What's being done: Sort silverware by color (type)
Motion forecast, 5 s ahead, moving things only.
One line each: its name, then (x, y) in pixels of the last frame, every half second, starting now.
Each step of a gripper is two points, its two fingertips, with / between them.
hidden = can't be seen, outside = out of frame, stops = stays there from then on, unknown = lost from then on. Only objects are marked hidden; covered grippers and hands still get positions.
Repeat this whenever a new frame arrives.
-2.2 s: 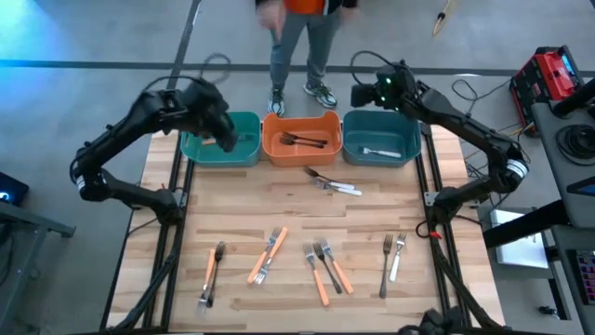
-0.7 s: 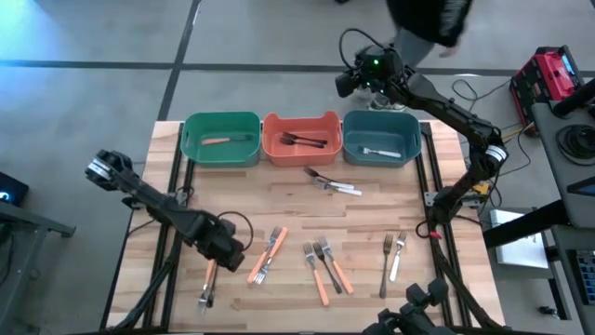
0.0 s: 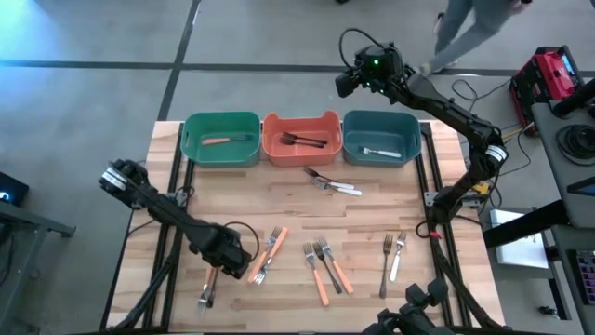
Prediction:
black metal fork: (216, 272) (216, 272) (217, 270) (219, 269) (221, 269) (226, 267) (240, 190) (254, 145) (268, 101) (280, 66) (286, 69)
robot's left gripper: (220, 264)/(227, 269) (220, 267)/(228, 272) (217, 262)/(225, 267) (220, 260)/(225, 263) (226, 263)/(226, 263) (231, 260)/(231, 260) (244, 182)/(244, 182) (241, 86)/(241, 86) (269, 70)/(269, 70) (283, 72)/(283, 72) (292, 73)/(292, 73)
robot's right gripper: (343, 70)/(354, 64) (343, 70)/(354, 64) (343, 70)/(354, 64) (343, 70)/(354, 64) (343, 70)/(354, 64) (343, 70)/(354, 64) (324, 74)/(331, 67) (302, 73)/(303, 67) (291, 70)/(294, 64) (292, 67)/(295, 60) (293, 64)/(297, 58)

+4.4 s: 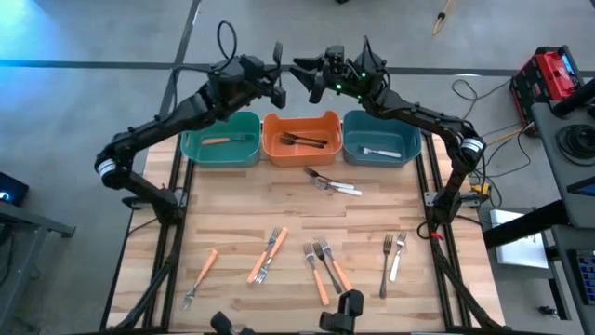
black metal fork: (279, 65) (285, 68) (291, 71) (297, 73) (304, 68) (310, 86) (307, 116) (304, 136) (302, 142) (301, 144) (300, 149)
robot's left gripper: (280, 69)/(280, 69) (289, 72)/(289, 72) (296, 75)/(296, 75) (295, 75)/(297, 76) (283, 70)/(289, 75) (241, 48)/(249, 54) (220, 45)/(228, 50) (215, 51)/(224, 57) stops
robot's right gripper: (292, 67)/(295, 60) (292, 64)/(297, 57) (293, 63)/(297, 57) (295, 60)/(295, 60) (302, 52)/(302, 52) (302, 72)/(302, 72) (292, 106)/(292, 106) (292, 116)/(292, 116) (291, 124)/(291, 124) stops

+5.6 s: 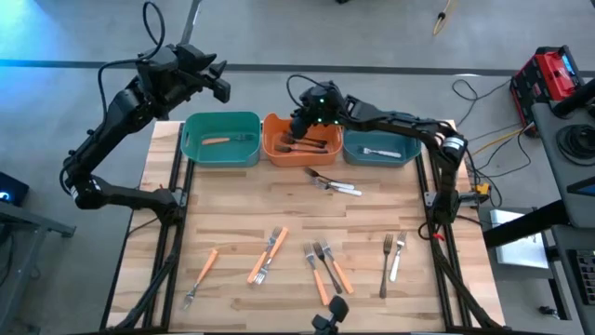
robot's left gripper: (216, 56)/(224, 62) (233, 66)/(239, 72) (260, 98)/(265, 105) (273, 156)/(275, 163) (273, 194)/(274, 200) (279, 213)/(280, 220) (266, 218)/(268, 224) (232, 251)/(235, 255) (210, 258)/(213, 262) (210, 257)/(218, 265) (210, 254)/(215, 259)
robot's right gripper: (291, 114)/(294, 111) (292, 108)/(294, 105) (289, 117)/(290, 115) (292, 158)/(292, 157) (302, 196)/(302, 194) (309, 213)/(309, 211) stops

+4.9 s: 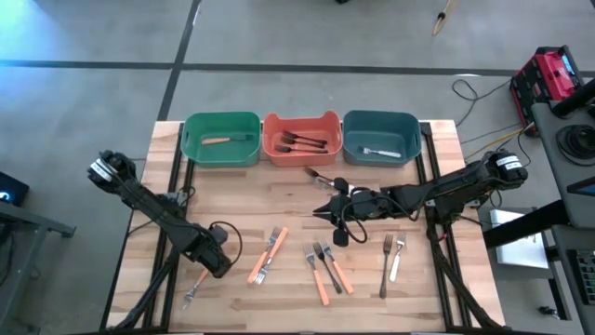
orange-handled fork: (201, 278) (200, 273) (215, 260) (229, 236) (240, 198) (243, 170) (235, 148) (225, 141) (223, 135) (224, 137) (226, 140)
robot's left gripper: (210, 254)/(216, 260) (213, 253)/(215, 255) (224, 246)/(226, 249) (240, 226)/(242, 229) (251, 187)/(253, 189) (256, 159)/(257, 162) (251, 139)/(252, 142) (246, 138)/(245, 141) (242, 130)/(242, 133) (245, 133)/(244, 136) (245, 138)/(245, 140)
robot's right gripper: (313, 215)/(313, 213) (313, 214)/(313, 213) (316, 213)/(316, 212) (316, 211)/(316, 210) (315, 191)/(315, 190) (315, 149)/(316, 148) (318, 133)/(318, 132) (320, 115)/(320, 114) stops

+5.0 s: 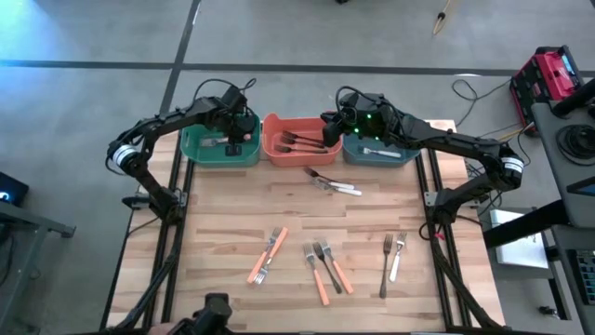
robot's left gripper: (245, 138)/(245, 140) (245, 136)/(244, 140) (245, 140)/(244, 143) (245, 141)/(244, 144) (245, 141)/(244, 144) (245, 139)/(245, 145) (243, 132)/(244, 138) (247, 119)/(249, 122) (245, 125)/(247, 128) (262, 126)/(263, 130) (269, 135)/(271, 140)
robot's right gripper: (321, 116)/(322, 115) (321, 116)/(322, 115) (321, 116)/(322, 115) (321, 116)/(322, 115) (321, 116)/(322, 115) (321, 116)/(322, 115) (321, 116)/(322, 115) (320, 110)/(321, 109) (321, 114)/(321, 113) (324, 128)/(324, 127) (331, 162)/(331, 162)

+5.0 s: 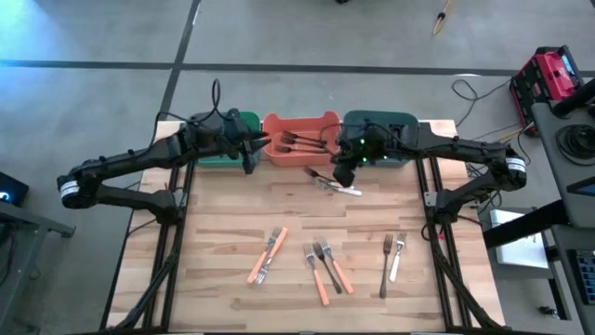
robot's left gripper: (269, 135)/(271, 140) (274, 156)/(275, 161) (273, 158)/(274, 162) (274, 147)/(275, 152) (268, 133)/(269, 138) (257, 115)/(259, 120) (264, 121)/(265, 126) (267, 143)/(268, 147) stops
robot's right gripper: (331, 162)/(331, 162) (330, 194)/(331, 193) (337, 200)/(338, 199) (338, 195)/(339, 194) (335, 182)/(335, 181) (328, 177)/(328, 176) (326, 172)/(326, 171) (343, 189)/(343, 188) (335, 189)/(335, 188) stops

